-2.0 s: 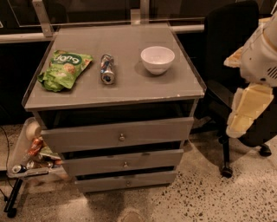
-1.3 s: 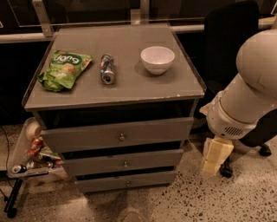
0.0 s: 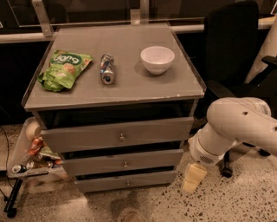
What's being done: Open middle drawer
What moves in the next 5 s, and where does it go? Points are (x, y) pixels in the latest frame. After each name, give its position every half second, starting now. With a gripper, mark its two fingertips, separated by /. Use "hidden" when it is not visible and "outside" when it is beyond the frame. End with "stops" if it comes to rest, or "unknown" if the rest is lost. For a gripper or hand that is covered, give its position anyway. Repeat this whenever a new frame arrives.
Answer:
robot gripper: (189, 141)/(185, 193) (186, 144)/(183, 195) (179, 153)/(175, 201) (174, 154)/(169, 199) (169, 155)/(163, 196) (165, 155)/(158, 193) (161, 154)/(155, 190) (160, 152)/(153, 187) (162, 148)/(155, 183) (161, 150)/(154, 183) (161, 152)/(154, 188)

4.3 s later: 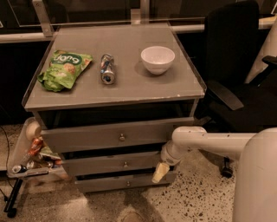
gray drawer with metal knob: (123, 159) (123, 159) (123, 161) (123, 162) (123, 163) (123, 166) (123, 169) stops
robot gripper: (161, 148)/(154, 182) (160, 152)/(153, 186) (161, 153)/(154, 189) (162, 154)/(155, 190) (163, 156)/(156, 192) (169, 161)/(162, 202) (176, 170)/(169, 214) (174, 168)/(168, 211) (170, 161)/(163, 203) (163, 164)/(157, 204) (160, 168)/(155, 206)

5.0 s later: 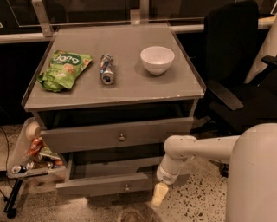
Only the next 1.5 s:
gray drawer with metal knob: (123, 170) (123, 174) (123, 178) (123, 179)
robot gripper: (160, 168)/(155, 206) (162, 170)/(157, 210) (165, 174)/(159, 215) (171, 178)/(166, 220)

